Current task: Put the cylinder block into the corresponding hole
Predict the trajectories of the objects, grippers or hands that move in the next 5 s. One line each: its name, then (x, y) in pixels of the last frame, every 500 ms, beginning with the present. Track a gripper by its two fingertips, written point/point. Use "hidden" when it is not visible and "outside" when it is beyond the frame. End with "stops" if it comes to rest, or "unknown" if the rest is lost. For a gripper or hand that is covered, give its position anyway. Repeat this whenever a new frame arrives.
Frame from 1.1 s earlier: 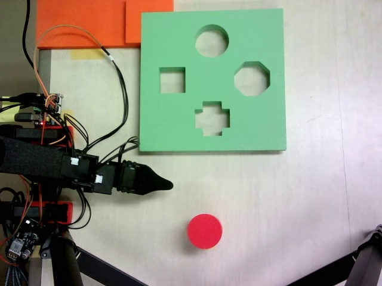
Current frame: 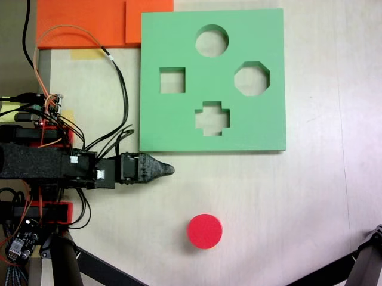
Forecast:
red cylinder block: (205, 231) (205, 231) (205, 231) (205, 231) (205, 230) (209, 216) (223, 116) (209, 41) (210, 36) (212, 32) (211, 36)
black robot gripper: (173, 170)/(174, 170) (183, 171)/(178, 203) (201, 188)/(180, 232) (210, 207)/(186, 248) (224, 217)/(199, 256) (225, 204)/(208, 241) (229, 97)/(238, 139) (205, 25)/(230, 58) (207, 21)/(231, 52) (208, 16)/(233, 45) (204, 27)/(228, 59)

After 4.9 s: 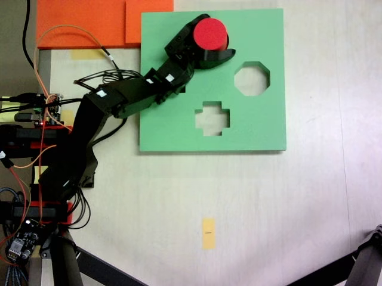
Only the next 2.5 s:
black robot gripper: (209, 16)/(235, 52) (185, 69)/(202, 89) (183, 169)/(186, 169) (176, 176)/(178, 176) (172, 179)/(174, 179) (172, 179)/(174, 179)

